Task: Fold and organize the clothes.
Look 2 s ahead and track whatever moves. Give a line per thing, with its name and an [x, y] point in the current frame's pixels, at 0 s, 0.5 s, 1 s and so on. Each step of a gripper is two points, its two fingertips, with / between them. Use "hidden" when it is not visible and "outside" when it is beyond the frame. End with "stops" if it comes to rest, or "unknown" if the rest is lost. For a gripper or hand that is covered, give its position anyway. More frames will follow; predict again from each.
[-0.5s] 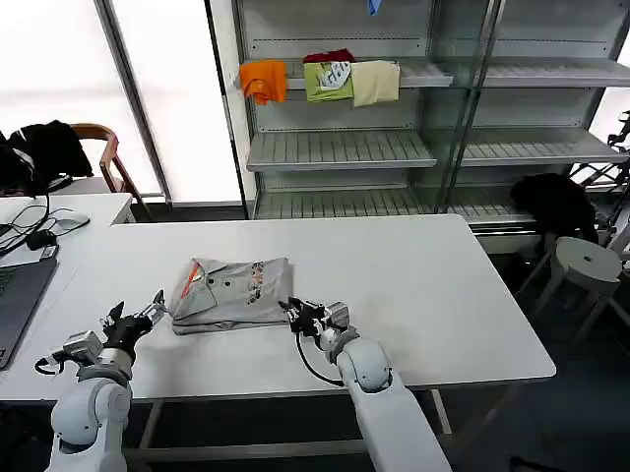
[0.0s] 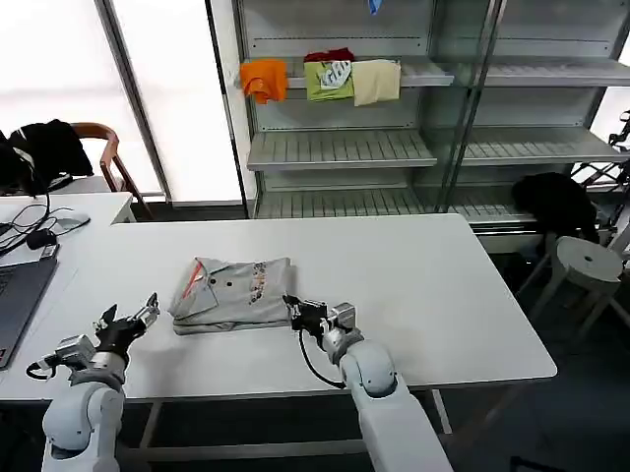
folded gray polo shirt: [232, 295] [252, 300] [300, 310] stops
robot's left gripper: [121, 303]/[154, 292] [115, 302]/[149, 291] [115, 303]/[149, 292] [114, 302]/[149, 291] [120, 290]/[155, 282]
robot's right gripper: [283, 296]/[283, 296] [295, 284]/[295, 284] [350, 294]/[350, 294] [354, 305]/[383, 294] [401, 286]/[436, 277]

